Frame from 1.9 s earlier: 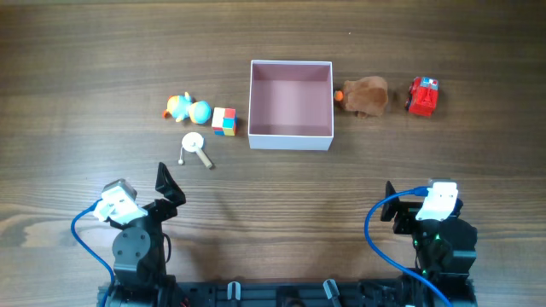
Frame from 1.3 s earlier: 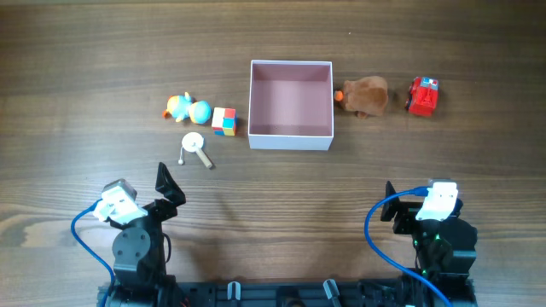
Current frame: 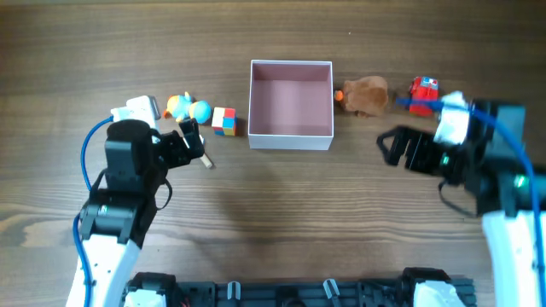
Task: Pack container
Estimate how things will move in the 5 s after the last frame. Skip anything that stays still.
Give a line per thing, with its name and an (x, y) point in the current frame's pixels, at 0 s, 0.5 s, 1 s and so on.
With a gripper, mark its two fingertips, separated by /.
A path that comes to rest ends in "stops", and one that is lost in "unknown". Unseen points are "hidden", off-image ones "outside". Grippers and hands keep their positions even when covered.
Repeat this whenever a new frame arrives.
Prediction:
brown plush animal: (363, 96) (363, 96) (363, 96) (363, 96) (363, 96) (366, 99) (352, 60) (284, 85) (276, 88) (277, 92) (279, 98)
robot's left gripper: (151, 132)/(194, 122) (151, 152)/(193, 142) stops
robot's right gripper: (381, 140)/(421, 150) (386, 123)/(430, 128) (364, 104)/(410, 100) (349, 94)/(389, 91) (353, 96)/(387, 100) (362, 104)/(369, 105) (342, 71)/(352, 72) (281, 94)/(290, 95) (266, 94)/(285, 96) (265, 99)/(292, 99) (256, 88)/(292, 87)

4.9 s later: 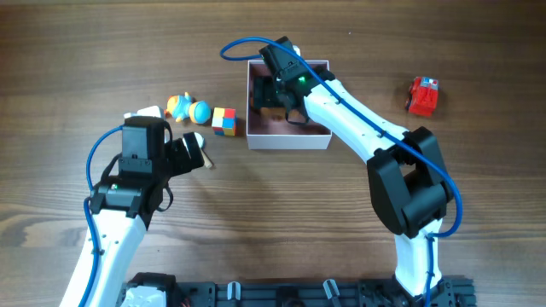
red toy truck: (422, 96) (422, 96) hidden hidden hidden (422, 96) (422, 96) (422, 96) (423, 96) (421, 99) (409, 88)
robot's right gripper: (259, 92)/(294, 92) (268, 92)/(304, 88) (315, 44)/(359, 44) (318, 84)/(318, 84) (297, 99)/(297, 99) (300, 107)/(301, 107) (411, 46)/(430, 49) (413, 85)/(454, 93) (408, 87)/(440, 95) (409, 97)/(428, 102) (407, 96)/(425, 101)

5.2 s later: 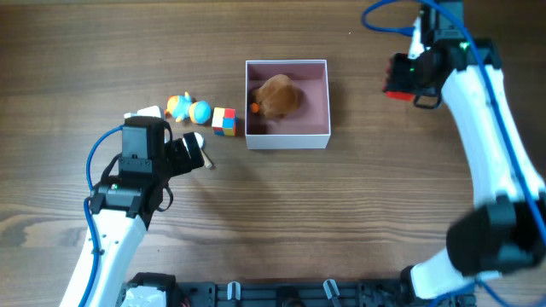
red toy truck: (402, 80) (370, 86) (339, 92) (307, 98) (311, 97) stops
robot's left gripper: (151, 152)/(193, 142) (151, 152)/(193, 142) (151, 152)/(193, 142) (151, 152)/(193, 142) (151, 152)/(193, 142) (151, 152)/(193, 142) (151, 152)/(193, 142) (151, 152)/(193, 142) (151, 152)/(193, 142) (158, 152)/(199, 143) (156, 137)/(199, 128)
robot's right gripper: (391, 79)/(412, 81) (314, 89)/(336, 86) (299, 94)/(318, 92) (304, 88)/(325, 86) (306, 92)/(326, 90) (298, 106)/(298, 106) (303, 101)/(303, 101) (306, 103)/(306, 103) (325, 66)/(329, 65) (428, 102)/(443, 104) (411, 96)/(465, 106)

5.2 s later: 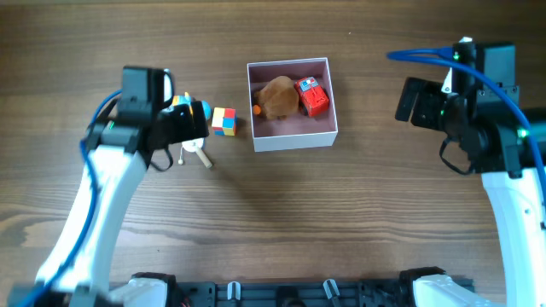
multicoloured puzzle cube: (224, 121) (224, 121) (224, 121) hidden hidden hidden hidden hidden hidden (318, 131) (318, 131)
robot's left gripper: (161, 125)/(203, 119) (196, 104)/(233, 107) (208, 108)/(243, 112) (213, 112)/(239, 116) (215, 119)/(237, 123) (211, 106)/(228, 107) (298, 107)/(318, 109) (308, 125)/(326, 124) (299, 128)/(329, 126) (171, 98)/(211, 90) (179, 112)/(210, 114)

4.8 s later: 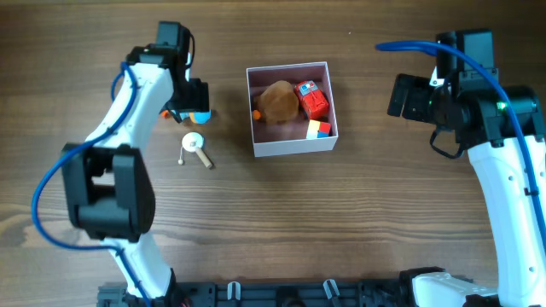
blue and orange toy duck: (188, 108) (189, 110) (190, 111) hidden hidden hidden hidden (279, 132) stops
robot's left gripper: (167, 106)/(201, 106) (191, 107)/(220, 111) (195, 113)/(206, 114) (199, 95)/(200, 95) (287, 110)/(289, 110) (276, 127)/(282, 126) (271, 116)/(298, 109) (203, 128)/(245, 122) (188, 163)/(219, 145) (191, 161)/(212, 146) (190, 163)/(209, 150)

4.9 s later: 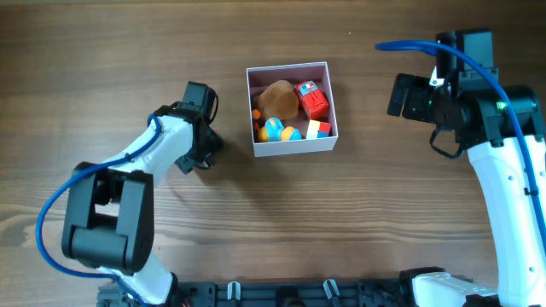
robot's left gripper: (189, 163)/(209, 148) (196, 159)/(205, 153) (208, 152)/(209, 152) (284, 110)/(286, 110) (304, 123)/(306, 123) (283, 116)/(313, 121) (262, 82)/(263, 82) (147, 84)/(191, 70) (276, 81)/(276, 81) (306, 105)/(306, 105) (298, 120)/(298, 120)

